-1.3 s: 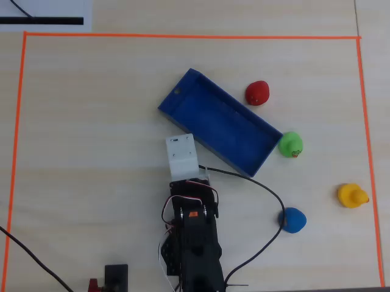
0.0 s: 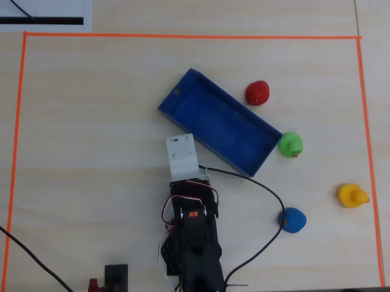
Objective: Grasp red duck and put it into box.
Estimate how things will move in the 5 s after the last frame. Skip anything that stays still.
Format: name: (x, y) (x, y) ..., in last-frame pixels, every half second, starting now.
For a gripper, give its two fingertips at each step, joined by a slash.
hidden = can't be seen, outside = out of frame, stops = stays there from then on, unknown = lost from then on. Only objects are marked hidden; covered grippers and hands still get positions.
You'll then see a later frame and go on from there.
gripper: (189, 181)/(189, 181) (189, 181)/(189, 181) (189, 181)/(189, 181) (189, 181)/(189, 181) (189, 181)/(188, 181) (193, 177)/(192, 177) (205, 102)/(204, 102) (245, 47)/(238, 45) (274, 65)/(266, 61) (259, 96)/(249, 91) (254, 99)/(242, 93)

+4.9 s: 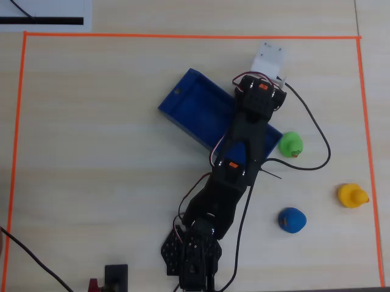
gripper: (254, 98)/(243, 93) (253, 95)/(249, 93) (266, 78)/(261, 75) (253, 112)/(248, 110) (235, 136)/(231, 134) (236, 132)/(223, 126) (242, 117)/(230, 110) (199, 152)/(199, 152) (188, 181)/(188, 181) stops

